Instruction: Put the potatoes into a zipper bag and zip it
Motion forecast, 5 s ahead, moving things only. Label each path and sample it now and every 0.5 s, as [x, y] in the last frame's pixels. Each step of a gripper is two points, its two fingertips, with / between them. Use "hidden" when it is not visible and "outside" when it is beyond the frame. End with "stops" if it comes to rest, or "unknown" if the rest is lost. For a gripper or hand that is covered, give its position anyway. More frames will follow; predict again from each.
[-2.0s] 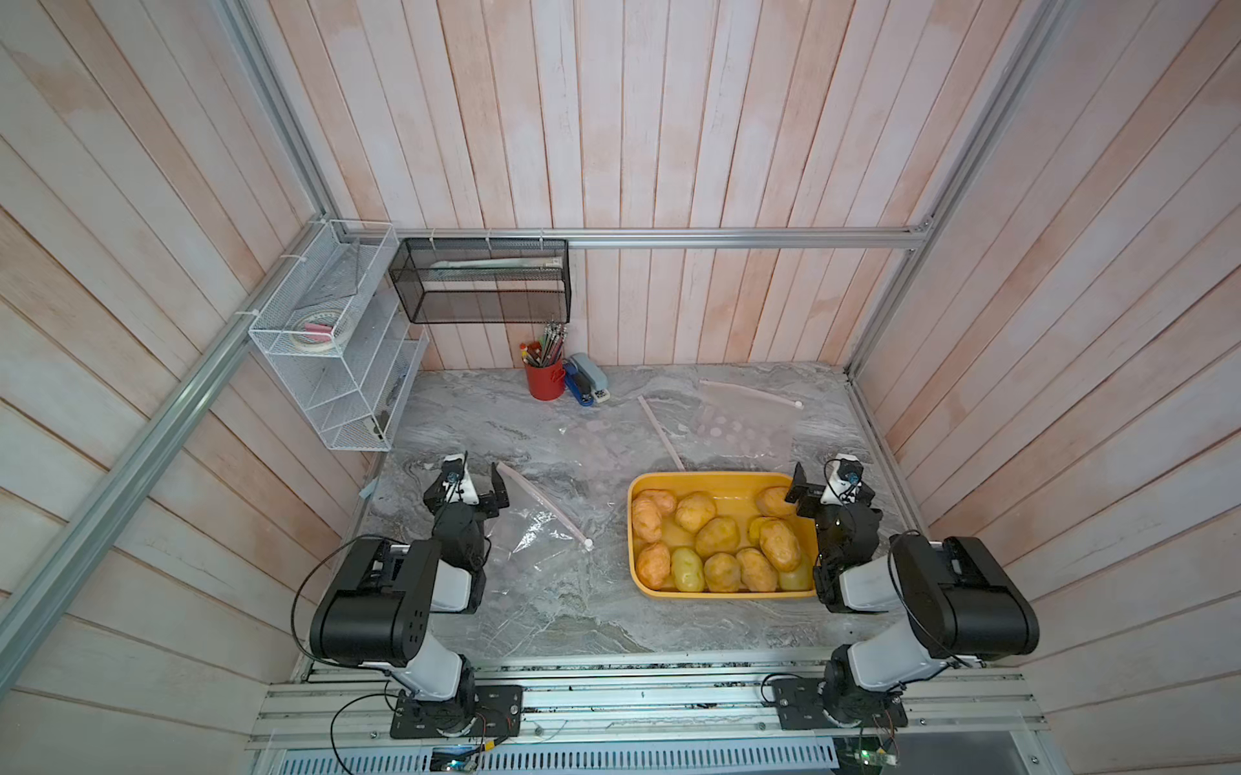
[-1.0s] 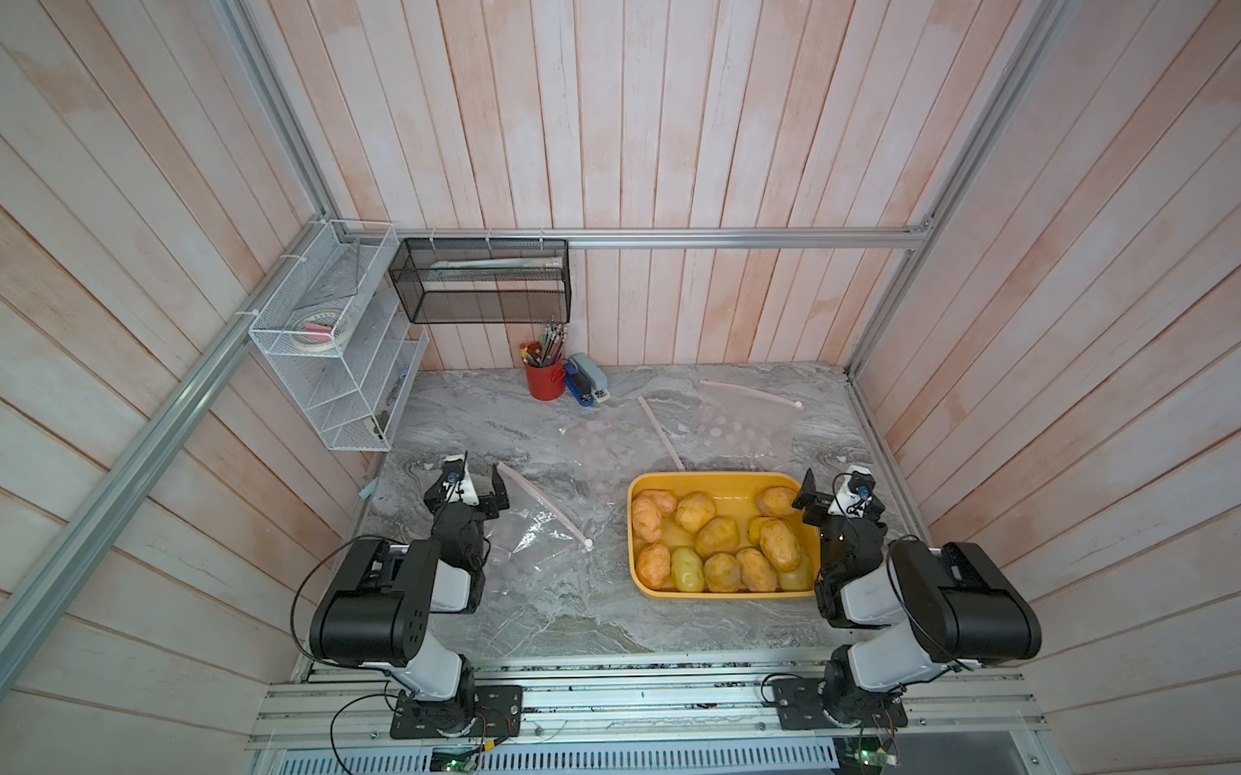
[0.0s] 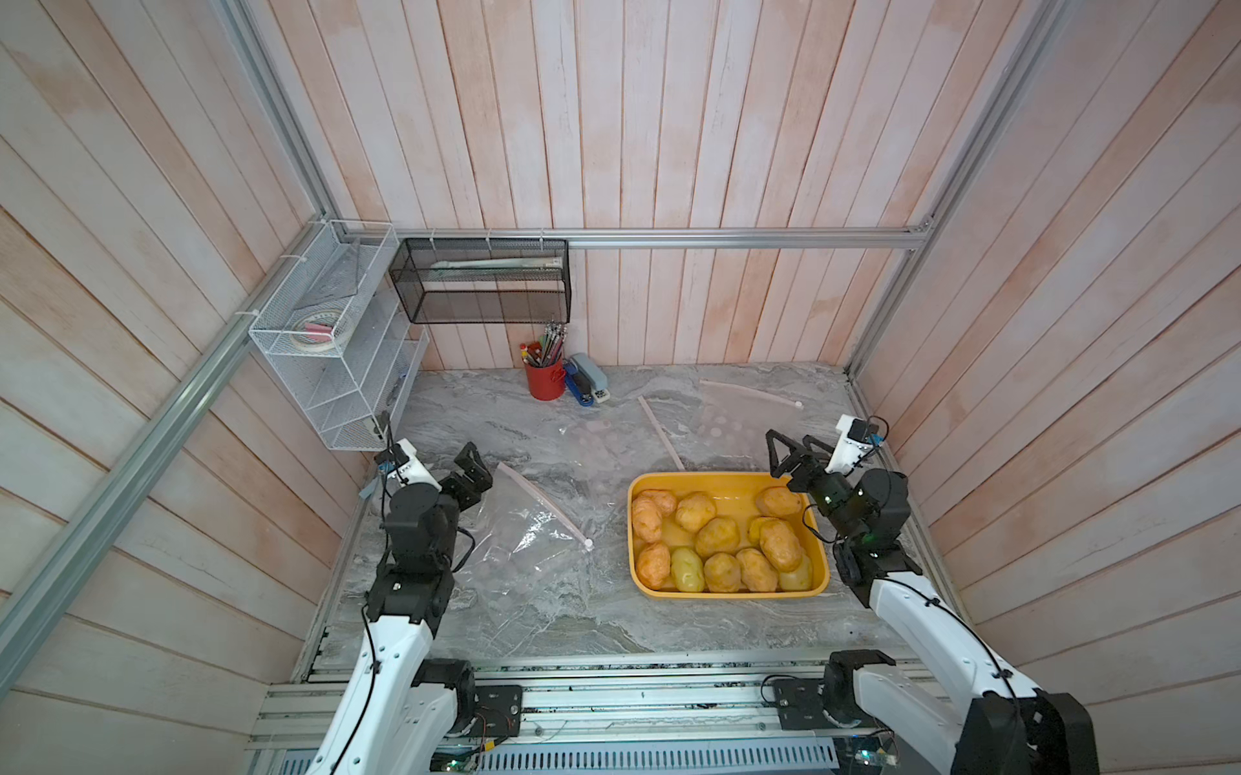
clear zipper bag: [508, 537] [508, 537] [508, 537] [508, 537] [508, 537] [508, 537] [509, 536] [522, 523] [554, 500] [564, 502] [566, 498]
robot's left gripper: [428, 471]/[472, 445] [407, 524]/[444, 483] [452, 490]/[495, 455] [529, 496]/[571, 474] [525, 503]/[557, 485] [524, 504]/[547, 491] [534, 504]/[539, 501] [549, 484]/[549, 484] [586, 467]/[587, 467] stops
robot's right gripper: [770, 432]/[803, 438] [766, 436]/[794, 445] [772, 444]/[801, 457] [771, 449]/[803, 461] [768, 451]/[801, 463] [765, 451]/[797, 463] [765, 451]/[797, 463] [743, 450]/[775, 457] [655, 472]/[677, 463] [618, 467]/[642, 458] [597, 469]/[615, 463]

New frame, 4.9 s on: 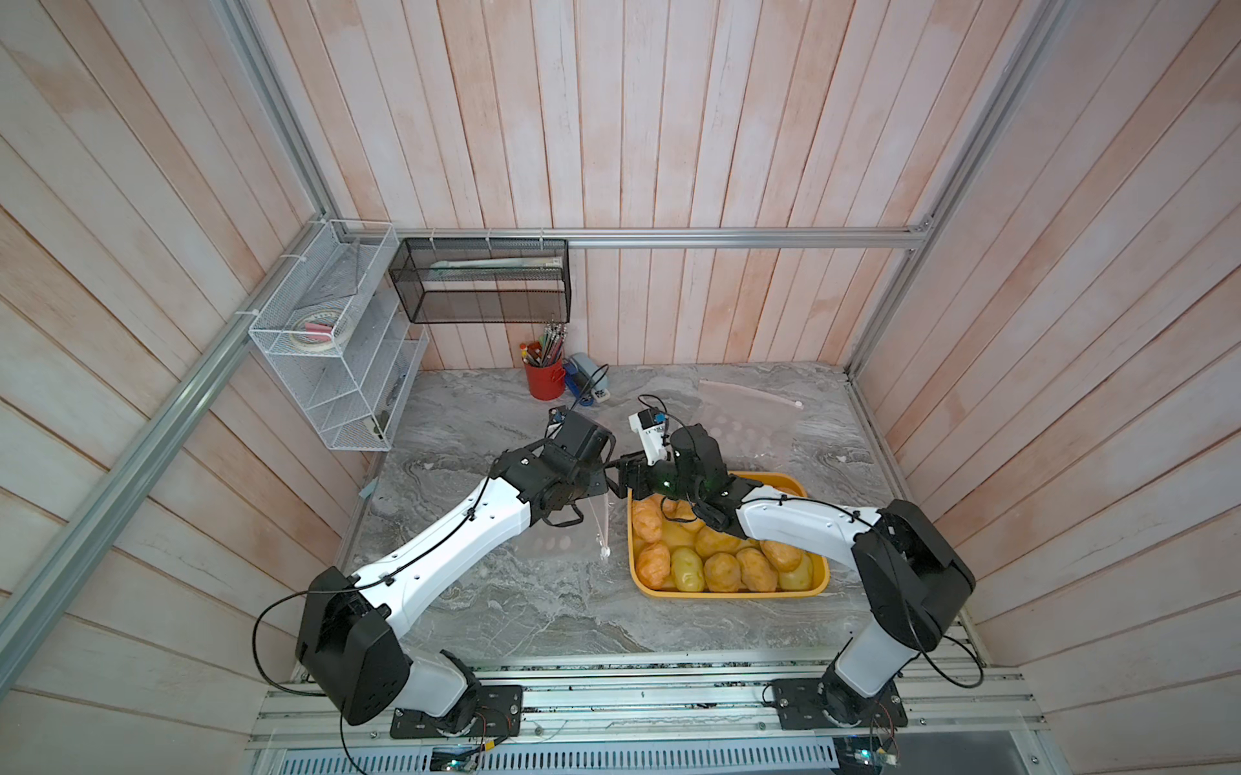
robot's left gripper: [586, 475]/[586, 475] [588, 446]/[589, 446] [571, 453]/[572, 453] [558, 469]/[559, 469] stops
robot's right gripper: [595, 470]/[619, 461] [605, 468]/[613, 466] [619, 469]/[620, 468] [625, 474]/[629, 473] [609, 470]/[628, 465] [604, 470]/[616, 467] [617, 480]/[629, 477] [619, 483]/[647, 477] [644, 498]/[676, 492] [638, 518]/[670, 514] [633, 519]/[663, 514]

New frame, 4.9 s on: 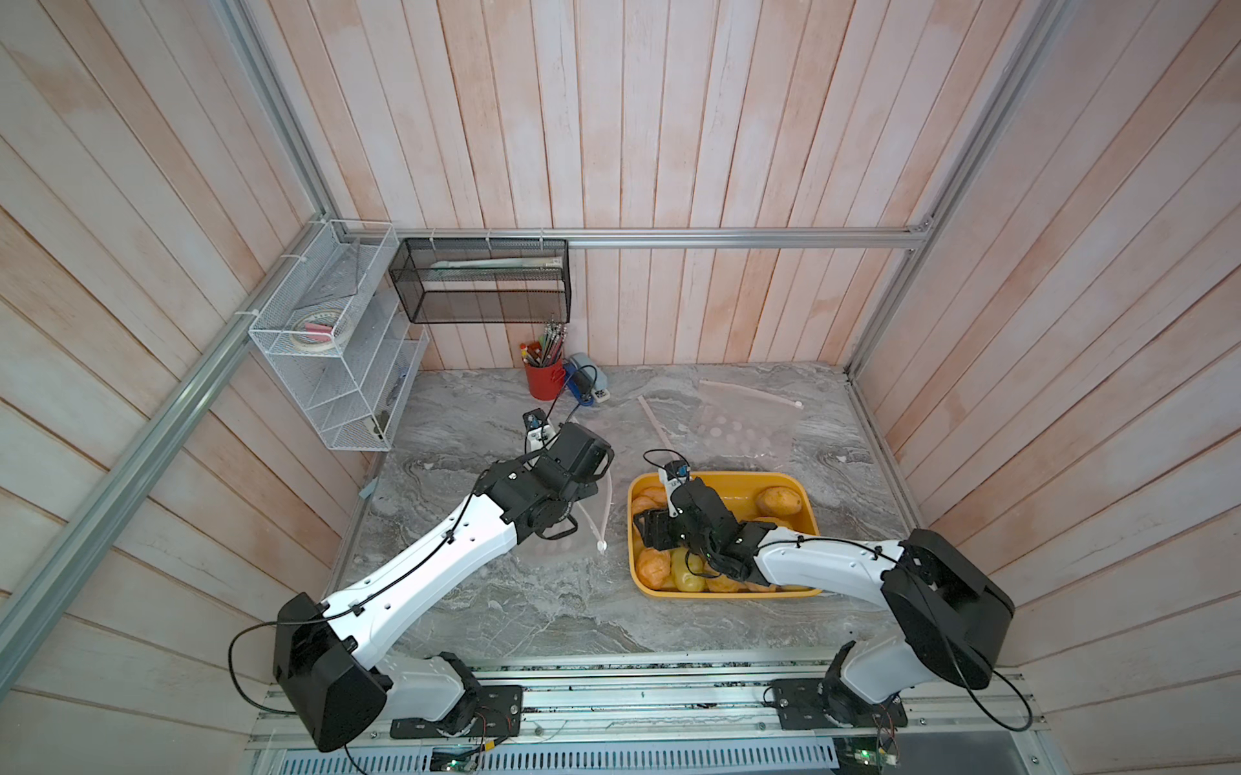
pinkish orange potato: [646, 517] [654, 508] [662, 500] [643, 490] [613, 486] [608, 486] [587, 505] [566, 523] [555, 529] stops
robot's right gripper: [635, 518]/[663, 513] [636, 520]/[658, 516] [646, 508]/[667, 505] [643, 494]/[663, 489] [599, 489]/[619, 481] [593, 493]/[614, 484] [593, 495]/[622, 483] [618, 493]/[657, 482] [685, 533]/[733, 533] [693, 567]/[740, 563] [701, 567]/[729, 565]

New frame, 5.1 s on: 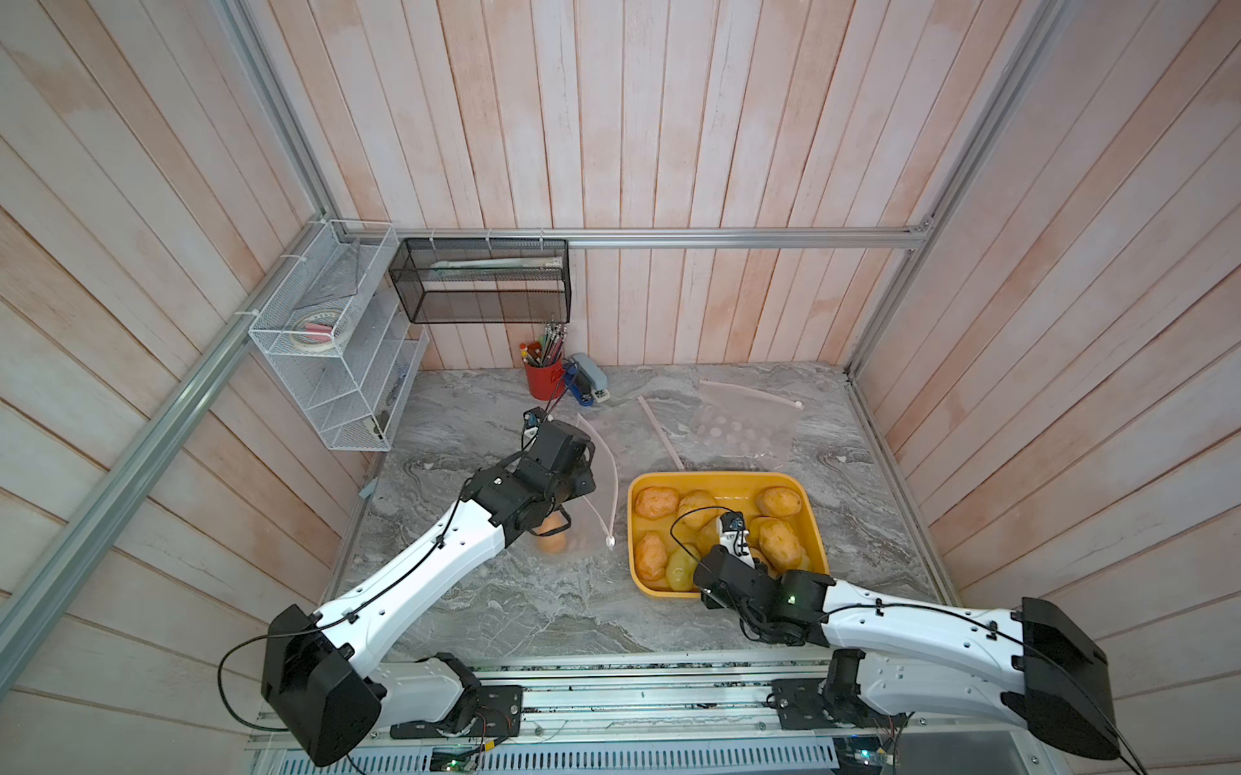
yellow-brown potato: hidden hidden hidden [618, 473] [611, 488] [576, 509] stops
large golden potato: [781, 544] [781, 546] [781, 547] [781, 548] [781, 548] [781, 548] [781, 548] [781, 548] hidden hidden [764, 521]
robot's right gripper: [702, 566]/[731, 564] [667, 521]/[695, 516] [607, 479]/[632, 473] [602, 465]/[624, 460] [600, 476]/[622, 472] [591, 487]/[625, 478] [645, 447]/[690, 440] [734, 467]/[783, 475] [753, 526]/[802, 541] [746, 541]/[790, 553] [752, 536]/[782, 545]

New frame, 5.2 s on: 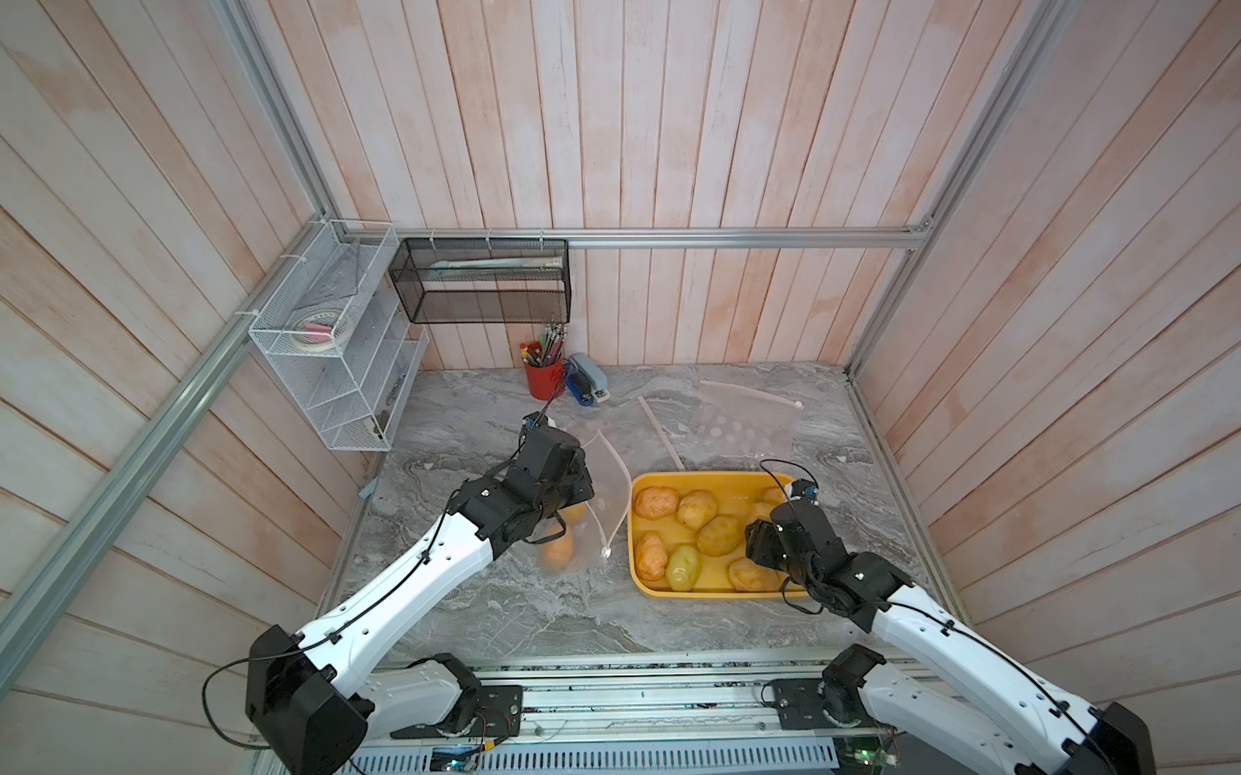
large golden potato: [764, 521] [737, 479] [643, 481] [604, 488] [601, 498] [598, 508] stops
robot's right gripper: [749, 529]/[779, 538] [719, 487]/[746, 492] [594, 486]/[623, 480] [594, 493]/[623, 487] [602, 493]/[647, 481] [674, 516]/[717, 506] [680, 571]/[709, 564] [672, 580]/[701, 573] [665, 576]/[703, 566] [670, 570]/[694, 564] [669, 559]/[704, 553]

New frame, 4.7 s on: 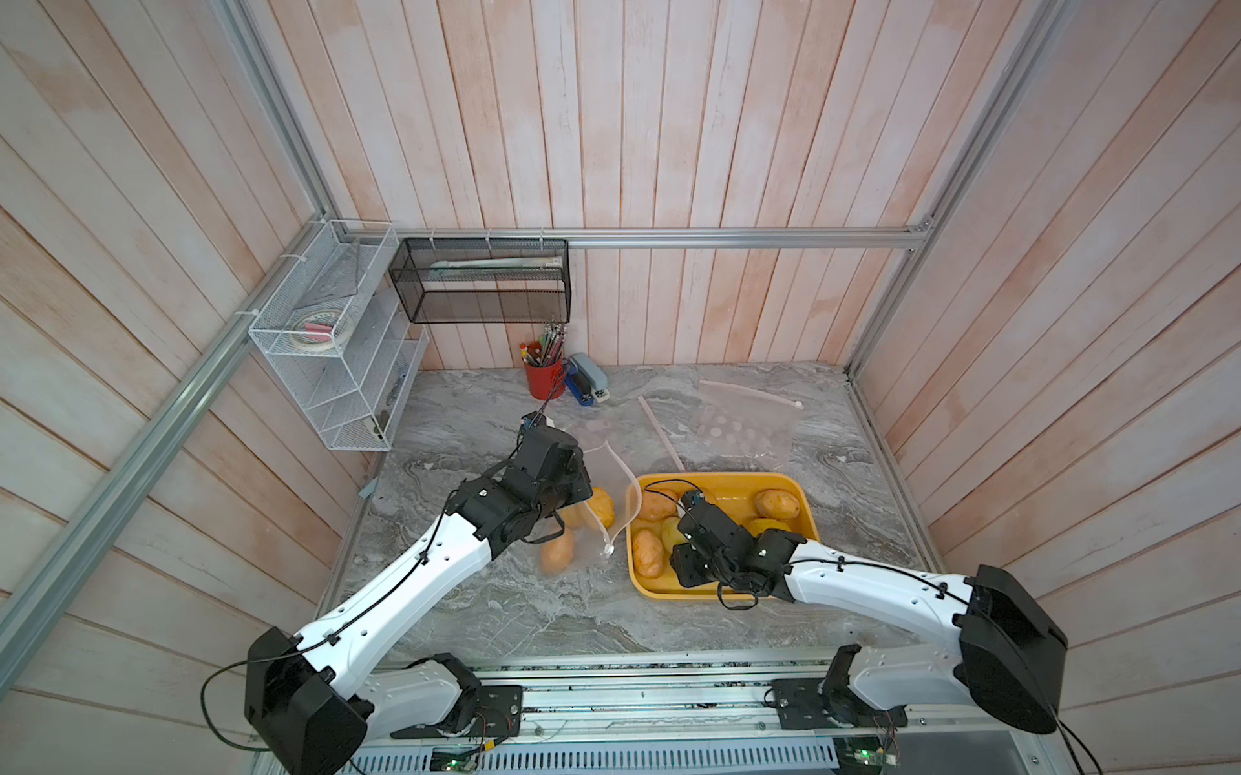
greenish yellow potato: [677, 541] [681, 548] [677, 548] [681, 535] [644, 513] [607, 492] [607, 499] [607, 505] [609, 512] stops
robot's right gripper: [672, 561]/[693, 556] [668, 555]/[703, 550] [663, 552]/[692, 549] [665, 542]/[694, 541] [634, 510]/[664, 505] [587, 506]/[617, 498] [591, 505]/[620, 497] [589, 504]/[625, 495] [639, 514]/[667, 510] [637, 526]/[655, 524] [631, 515]/[641, 514]

